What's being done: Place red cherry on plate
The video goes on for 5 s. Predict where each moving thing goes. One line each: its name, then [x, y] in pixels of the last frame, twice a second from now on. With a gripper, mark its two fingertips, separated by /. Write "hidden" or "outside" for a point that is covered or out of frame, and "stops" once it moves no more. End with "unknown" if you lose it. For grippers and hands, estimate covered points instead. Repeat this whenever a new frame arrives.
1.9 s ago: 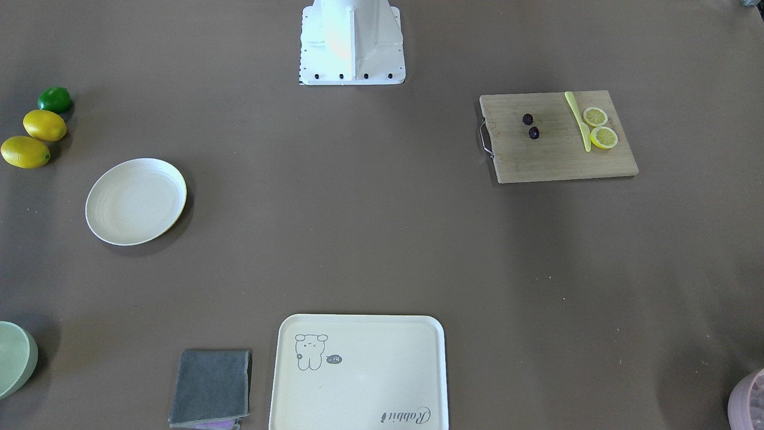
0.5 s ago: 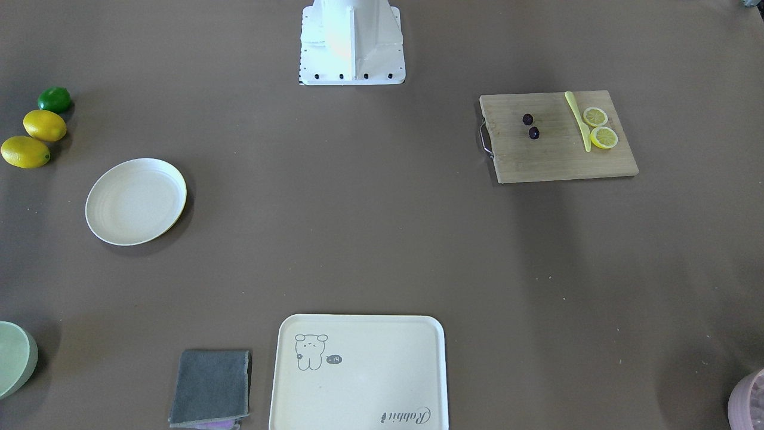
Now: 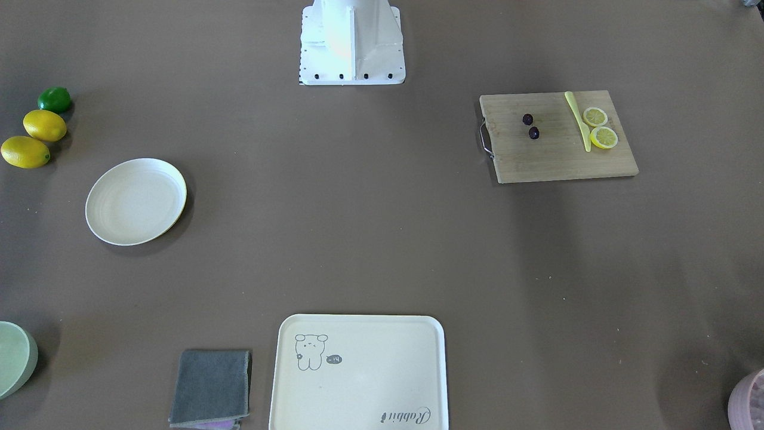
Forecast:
round cream plate: [136, 202] [136, 202] [136, 202] [136, 202] [136, 202] [136, 202] [146, 206] [157, 211] [192, 208] [257, 195] [321, 182]
robot's left gripper: outside outside outside outside outside outside outside outside/[761, 150] outside/[735, 152] [670, 142]/[634, 138] [603, 138]/[570, 138]
robot's right gripper: outside outside outside [12, 205]/outside [79, 220]/[36, 242] [97, 218]/[56, 237] [113, 217]/[79, 234] [107, 226]/[103, 228] [149, 222]/[147, 223] [235, 198]/[233, 199] [293, 182]/[291, 182]

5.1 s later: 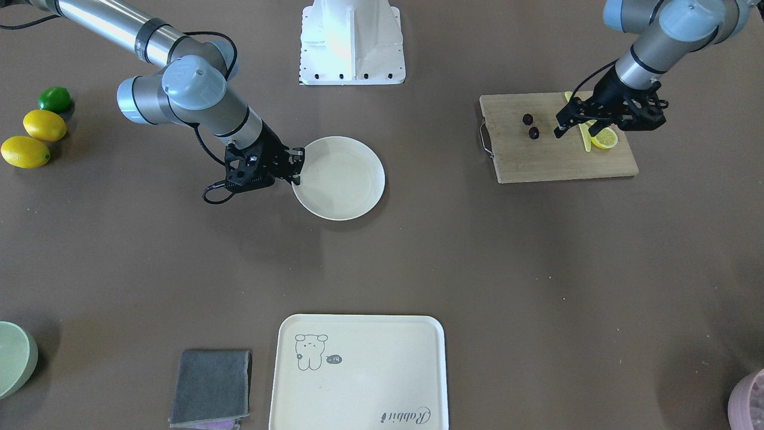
round cream plate: [339, 178] [347, 177] [354, 176] stops
dark red cherry pair: [531, 125] [531, 125] [531, 125] [517, 128] [469, 137] [421, 147] [386, 158] [367, 168] stops
robot's left gripper: [591, 137]/[558, 138] [552, 134]/[523, 135] [540, 135]/[518, 136] [529, 135]/[525, 136] [497, 135]/[492, 135] [429, 152]/[424, 151] [376, 161]/[371, 161] [373, 163]/[358, 161] [413, 174]/[374, 167] [552, 200]/[508, 187] [755, 201]/[703, 180]
robot's right gripper: [299, 181]/[297, 181] [305, 180]/[303, 181] [316, 176]/[314, 177] [329, 173]/[306, 179] [262, 170]/[225, 178] [165, 179]/[127, 189] [115, 180]/[76, 190] [109, 182]/[70, 191] [79, 187]/[37, 197] outside outside

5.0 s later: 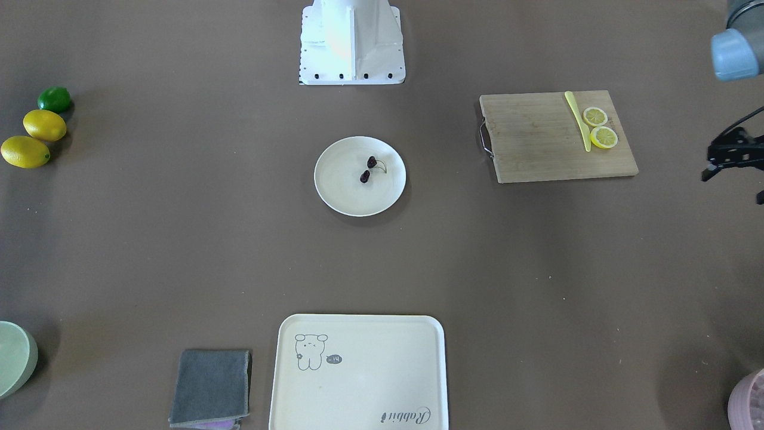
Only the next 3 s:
robot's left gripper: [755, 201]/[703, 180] outside/[758, 145] outside outside stops

